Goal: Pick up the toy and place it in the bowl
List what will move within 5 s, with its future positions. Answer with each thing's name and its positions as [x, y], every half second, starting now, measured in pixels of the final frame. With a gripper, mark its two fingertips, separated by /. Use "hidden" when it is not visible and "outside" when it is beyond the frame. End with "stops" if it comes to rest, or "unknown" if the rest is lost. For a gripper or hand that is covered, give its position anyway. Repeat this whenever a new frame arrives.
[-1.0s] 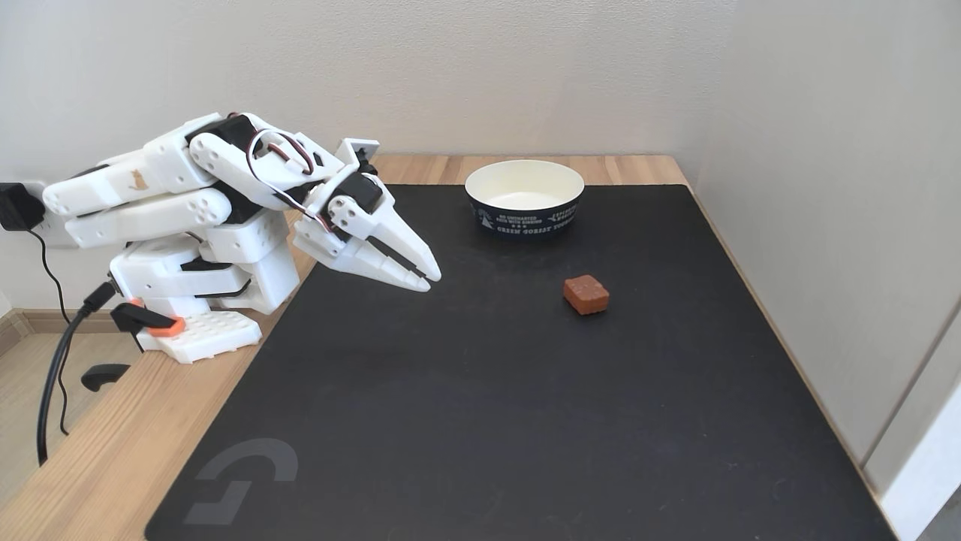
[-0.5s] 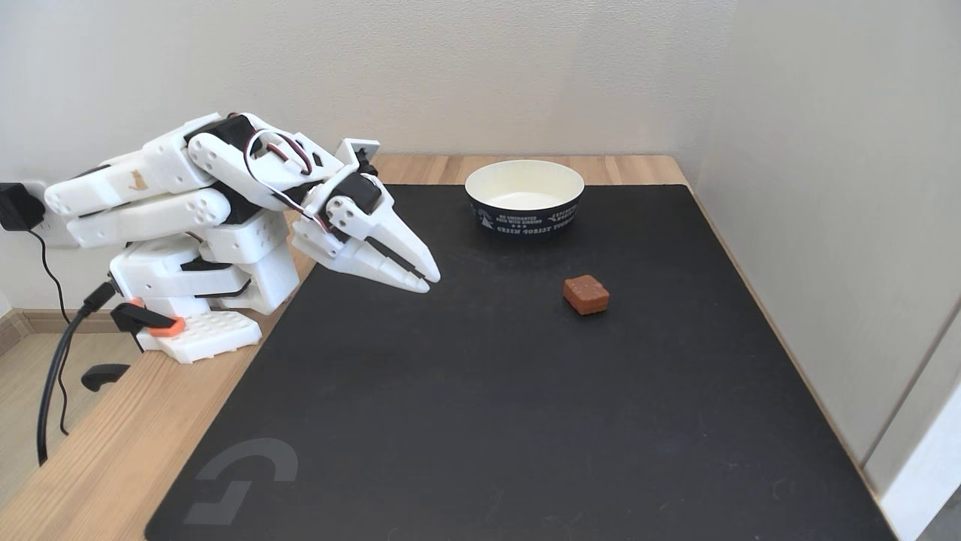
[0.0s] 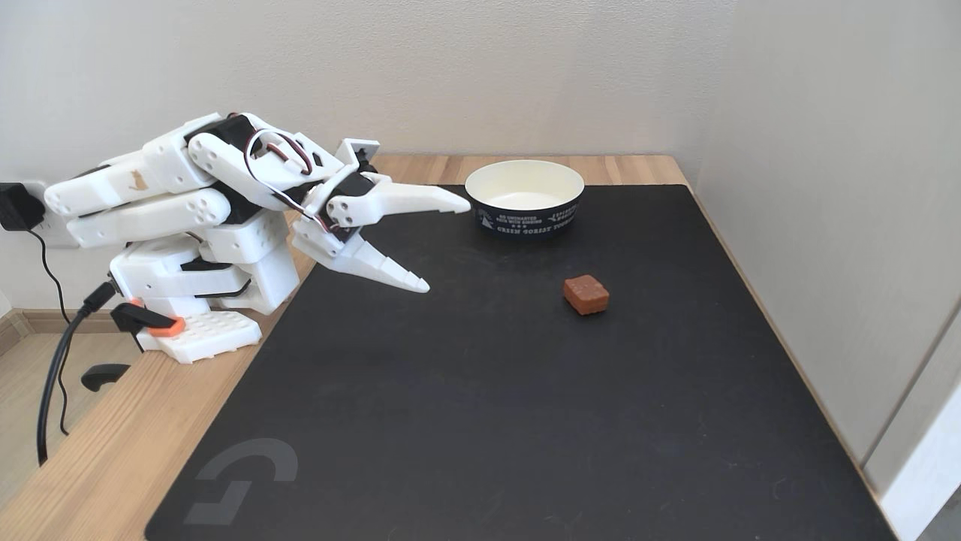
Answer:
small brown toy block: [586, 295] [586, 295] [586, 295] [586, 295] [586, 295] [592, 278] [622, 198] [556, 147] [560, 204] [550, 209] [550, 209]
gripper: [431, 286]/[468, 241] [423, 266]/[463, 221] [464, 241]/[531, 223] [539, 280]/[600, 264] [553, 310]/[611, 294] [557, 323]/[568, 320] [604, 263]/[610, 259] [550, 161]/[555, 157] [523, 185]/[542, 173] [554, 143]/[555, 143] [469, 234]/[469, 233]

